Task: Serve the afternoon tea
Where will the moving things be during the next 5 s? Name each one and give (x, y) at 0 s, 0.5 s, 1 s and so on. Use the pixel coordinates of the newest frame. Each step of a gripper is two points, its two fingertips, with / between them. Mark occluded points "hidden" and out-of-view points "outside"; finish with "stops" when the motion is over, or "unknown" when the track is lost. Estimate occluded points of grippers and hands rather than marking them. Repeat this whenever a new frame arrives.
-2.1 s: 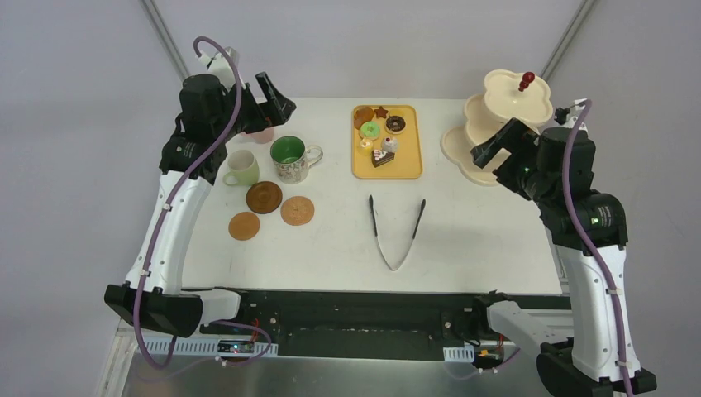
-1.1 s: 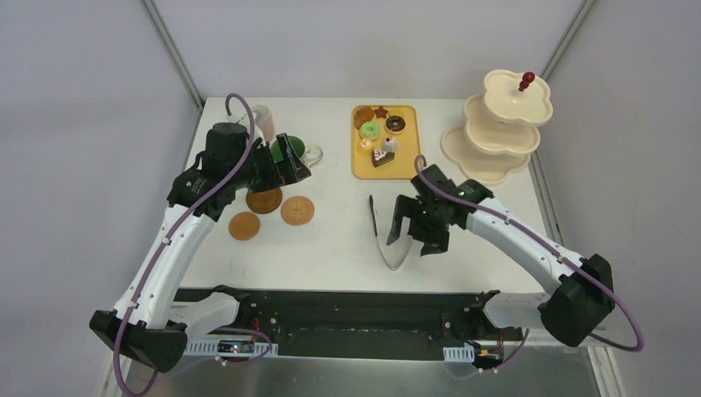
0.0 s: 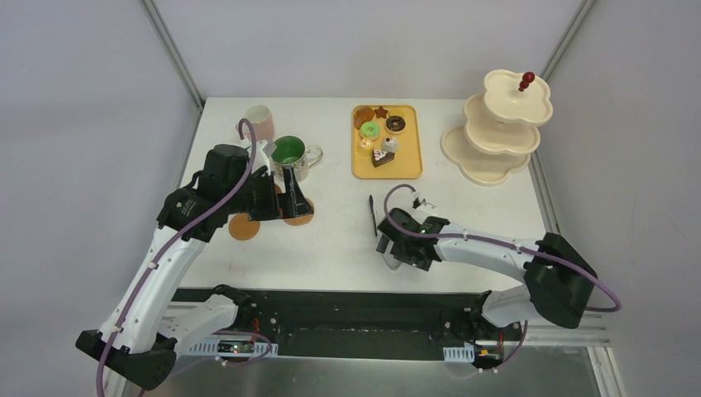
robot's left gripper: (285, 211)/(313, 208) (293, 211)/(320, 204) (294, 208)/(321, 198) (298, 204)/(325, 193) (302, 202)/(329, 190) (297, 203)/(324, 192) (284, 193)/(313, 182) (271, 185)/(301, 174) (271, 181)/(302, 170) (275, 177)/(307, 170) (292, 185)/(321, 177)
robot's right gripper: (380, 253)/(410, 261) (396, 244)/(421, 256) (395, 245)/(413, 251) (400, 245)/(408, 247) (412, 247)/(413, 247) (419, 249)/(420, 249) (420, 249)/(422, 250) (417, 245)/(429, 249) (418, 243)/(432, 248) (421, 249)/(427, 251) (411, 239)/(411, 239)

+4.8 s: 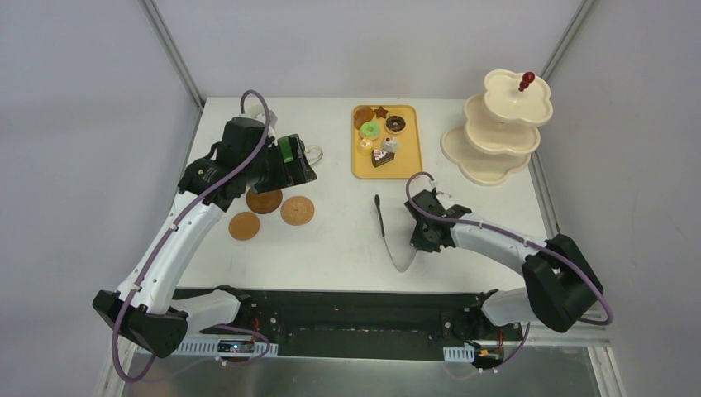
metal tongs with black tips: (402, 231) (375, 193) (351, 191) (338, 189) (336, 184) (338, 186) (338, 186) (338, 186) (338, 186) (338, 184) (334, 177)
robot's left gripper: (285, 182)/(316, 175) (318, 192)/(340, 178) (319, 186)/(335, 175) (322, 180)/(326, 177) (322, 178)/(326, 174) (323, 182)/(327, 178) stops
robot's right gripper: (414, 247)/(414, 247) (388, 211)/(388, 211) (361, 206)/(361, 206) (345, 200)/(359, 201) (331, 199)/(360, 198) (323, 200)/(355, 193) (335, 199)/(367, 192) (328, 204)/(358, 193) (327, 203)/(357, 194) (334, 199)/(364, 195) (338, 199)/(365, 197)

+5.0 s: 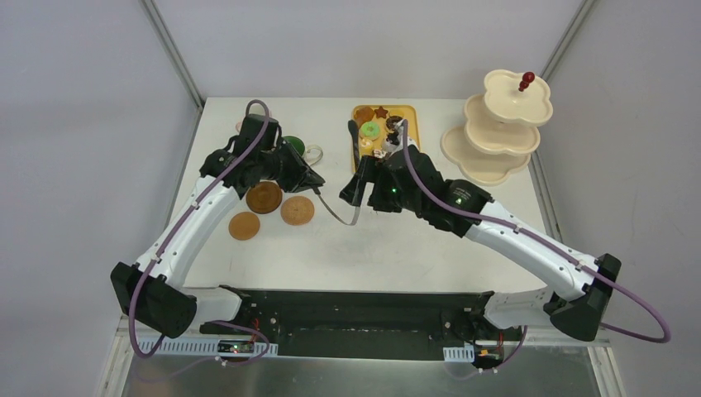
metal tongs with black tips: (334, 177) (345, 180) (350, 174) (341, 163) (335, 165) (330, 170) (325, 174) (321, 171) stops
robot's left gripper: (323, 181)/(324, 180) (321, 184)/(322, 183) (315, 184)/(326, 161) (322, 166)/(326, 148) (319, 156)/(321, 152) (313, 161)/(315, 157) (312, 166)/(315, 162) (312, 165)/(315, 161) (312, 165)/(315, 161) (312, 167)/(315, 163) (313, 172)/(318, 164)
robot's right gripper: (339, 197)/(364, 196) (343, 193)/(345, 193) (359, 188)/(360, 190) (349, 178)/(349, 181) (340, 175)/(347, 197) (317, 185)/(338, 197) (308, 197)/(336, 199) (305, 191)/(336, 191) (308, 184)/(337, 184) stops

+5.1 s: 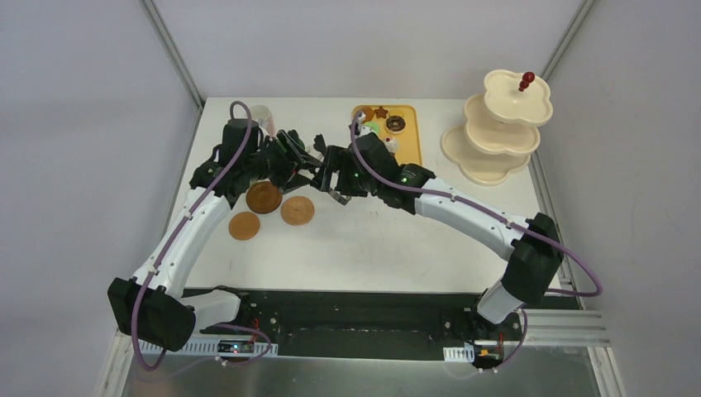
metal tongs with black tips: (323, 169) (358, 164) (392, 163) (392, 166) (389, 166) (393, 165) (400, 163) (403, 163) (403, 166) stops
robot's left gripper: (311, 177)/(321, 163) (295, 169)/(316, 151) (292, 173)/(313, 157) (291, 174)/(312, 158) (291, 176)/(312, 161) (292, 176)/(314, 162) stops
robot's right gripper: (311, 185)/(335, 184) (349, 179)/(372, 185) (384, 167)/(404, 180) (382, 174)/(401, 186) (370, 177)/(392, 181) (389, 186)/(412, 185) (393, 179)/(416, 180) (394, 176)/(417, 177) (394, 181)/(417, 182) (391, 187)/(413, 187) (390, 186)/(413, 185)

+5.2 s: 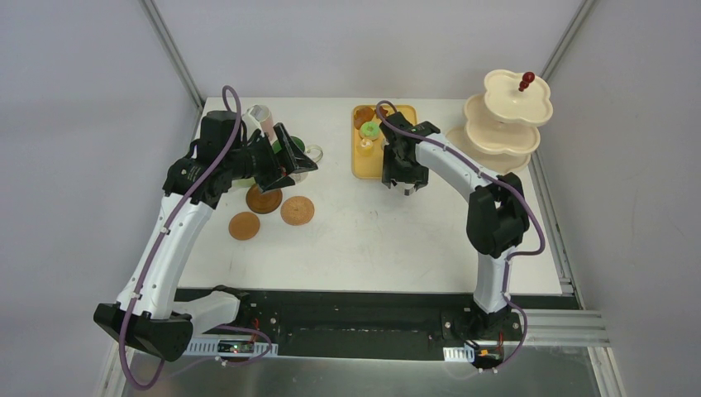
metal tongs with black tips: (403, 171) (403, 177) (403, 185) (402, 192) (400, 188) (398, 183) (397, 184) (396, 184) (397, 165) (386, 169) (382, 177)
robot's left gripper: (296, 179)/(316, 165) (296, 180)/(316, 165) (296, 180)/(316, 165) (295, 184)/(315, 169) (295, 191)/(315, 176) (294, 194)/(315, 178) (298, 198)/(317, 183) (304, 198)/(320, 179) (338, 194)/(353, 175) (358, 169)/(375, 153) (364, 163)/(366, 161)
robot's right gripper: (390, 187)/(412, 185) (389, 190)/(411, 188) (391, 203)/(413, 200) (385, 211)/(413, 206) (384, 204)/(412, 200) (383, 197)/(411, 195) (391, 180)/(418, 183) (407, 190)/(417, 192) (415, 175)/(415, 175) (402, 178)/(402, 178) (388, 184)/(398, 184)

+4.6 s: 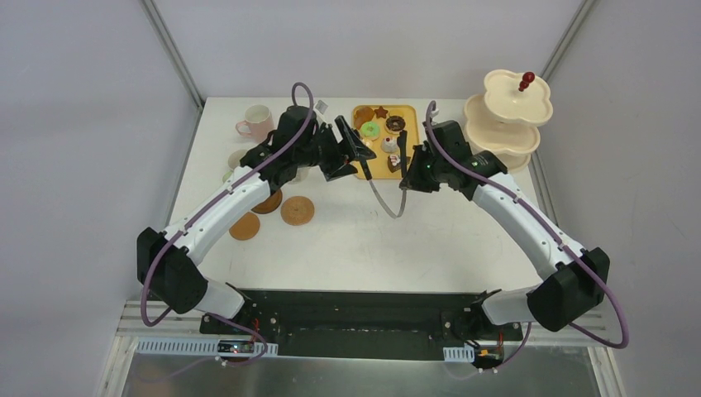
metal tongs with black tips: (382, 174) (382, 178) (381, 178) (379, 179) (378, 180) (373, 181) (372, 179) (370, 179) (370, 179) (378, 178) (402, 172)
robot's left gripper: (359, 167)/(374, 154) (363, 163)/(367, 160) (363, 164)/(366, 161) (362, 165)/(366, 162) (363, 170)/(366, 166) (359, 172)/(362, 169) (357, 172)/(360, 168) (356, 173)/(360, 170) (355, 173)/(358, 170) (352, 173)/(369, 157) (337, 172)/(361, 156)
robot's right gripper: (399, 184)/(399, 184) (377, 178)/(405, 181) (370, 182)/(399, 180) (368, 181)/(396, 179) (367, 187)/(393, 185) (360, 192)/(387, 187) (354, 190)/(384, 185) (350, 196)/(383, 185) (350, 195)/(380, 185) (345, 196)/(373, 191) (380, 177)/(403, 183)

